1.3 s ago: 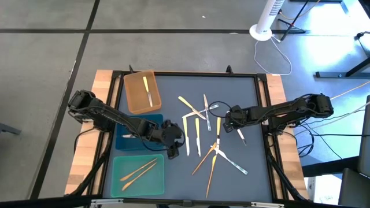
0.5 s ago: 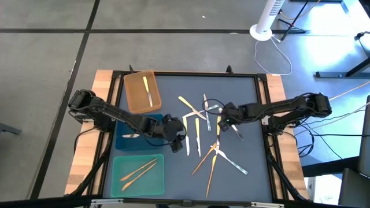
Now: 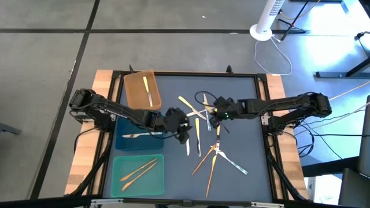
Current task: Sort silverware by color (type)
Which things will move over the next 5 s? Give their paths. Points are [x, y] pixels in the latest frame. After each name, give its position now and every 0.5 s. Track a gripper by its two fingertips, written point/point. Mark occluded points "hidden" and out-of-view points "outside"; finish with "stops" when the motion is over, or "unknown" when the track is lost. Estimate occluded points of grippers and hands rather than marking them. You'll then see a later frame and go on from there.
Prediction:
yellow-handled knife: [217, 118] [213, 116] [208, 114] [203, 112] [203, 112] [199, 113] [197, 114] [197, 114] [197, 113] [197, 112] [171, 99]
robot's left gripper: [190, 121]/[193, 126] [193, 108]/[197, 111] [196, 99]/[199, 102] [195, 99]/[199, 101] [194, 100]/[198, 102] [193, 98]/[197, 101] [194, 99]/[196, 100] [195, 99]/[196, 100] [196, 101]/[197, 101] [194, 96]/[195, 96] [165, 72]/[166, 72]
robot's right gripper: [211, 113]/[212, 112] [205, 111]/[205, 110] [202, 110]/[203, 109] [201, 108]/[201, 108] [201, 108]/[202, 107] [197, 110]/[197, 109] [196, 109]/[196, 109] [196, 109]/[196, 108] [195, 111]/[197, 108] [204, 109]/[207, 105] [208, 108]/[211, 104]

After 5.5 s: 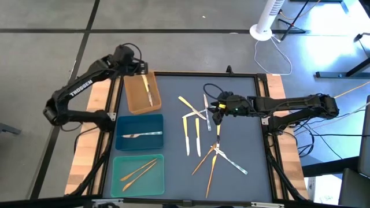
yellow-handled knife: [146, 86] [139, 84] [142, 87] [143, 89] [144, 91] stops
robot's left gripper: [141, 69]/[142, 69] [136, 73]/[137, 73] [140, 78]/[142, 78] [138, 78]/[141, 78] [138, 78]/[142, 77] [139, 78]/[143, 78] [141, 79]/[145, 79] [141, 72]/[145, 73] [148, 71]/[152, 73] [155, 79]/[159, 82] [157, 82]/[161, 85]
robot's right gripper: [208, 108]/[211, 104] [208, 108]/[211, 104] [208, 108]/[211, 104] [208, 108]/[211, 104] [208, 108]/[211, 104] [208, 108]/[211, 104] [208, 108]/[211, 104] [208, 108]/[211, 104] [207, 109]/[210, 105] [206, 115]/[210, 112] [207, 118]/[211, 115]

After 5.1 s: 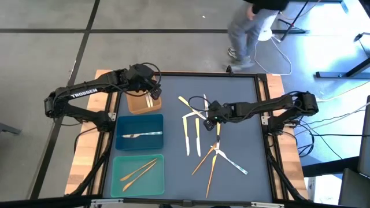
silver knife: [207, 112] [207, 112] [207, 112] [208, 113] [208, 113] [208, 113] [207, 113] [204, 114] [203, 114] [197, 112] [191, 109]
robot's left gripper: [157, 82]/[161, 85] [157, 82]/[161, 85] [157, 82]/[161, 85] [157, 82]/[161, 85] [157, 82]/[161, 85] [157, 82]/[161, 85] [157, 82]/[161, 85] [157, 82]/[161, 85] [157, 82]/[161, 85] [159, 85]/[162, 88] [163, 96]/[165, 100]

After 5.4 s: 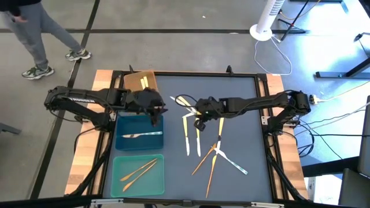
silver knife: [186, 107] [182, 112] [177, 116] [172, 120] [158, 127] [152, 131] [149, 134] [145, 136] [144, 137] [142, 138] [142, 140]
robot's left gripper: [166, 105]/[168, 110] [166, 121]/[167, 126] [166, 130]/[166, 136] stops
robot's right gripper: [196, 115]/[196, 115] [189, 112]/[189, 111] [182, 112]/[182, 111] [167, 118]/[167, 118] [158, 124]/[158, 124] [152, 130]/[152, 130] [150, 131]/[150, 130] [150, 133]/[150, 133] stops

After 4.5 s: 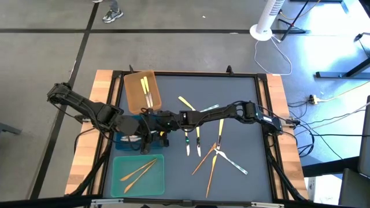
robot's left gripper: [167, 131]/[167, 137] [167, 131]/[167, 137] [167, 131]/[167, 137] [168, 132]/[168, 138] [169, 133]/[168, 140] [174, 125]/[173, 131] [180, 113]/[180, 119] [188, 106]/[187, 111] [189, 93]/[189, 98] [196, 90]/[196, 95] [196, 92]/[195, 96]
robot's right gripper: [150, 135]/[150, 132] [151, 136]/[151, 132] [152, 134]/[152, 130] [160, 119]/[160, 115] [170, 109]/[170, 104] [184, 102]/[184, 96] [210, 98]/[210, 92] [223, 106]/[223, 101] [219, 111]/[220, 107] stops

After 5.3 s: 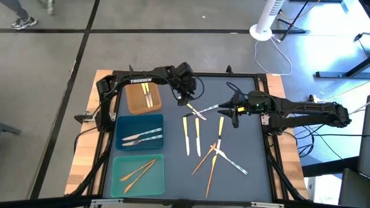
robot's left gripper: [194, 95]/[194, 99] [192, 97]/[192, 101] [190, 100]/[190, 104] [188, 101]/[187, 105] [189, 100]/[188, 105] [189, 100]/[188, 105] [187, 102]/[186, 106] stops

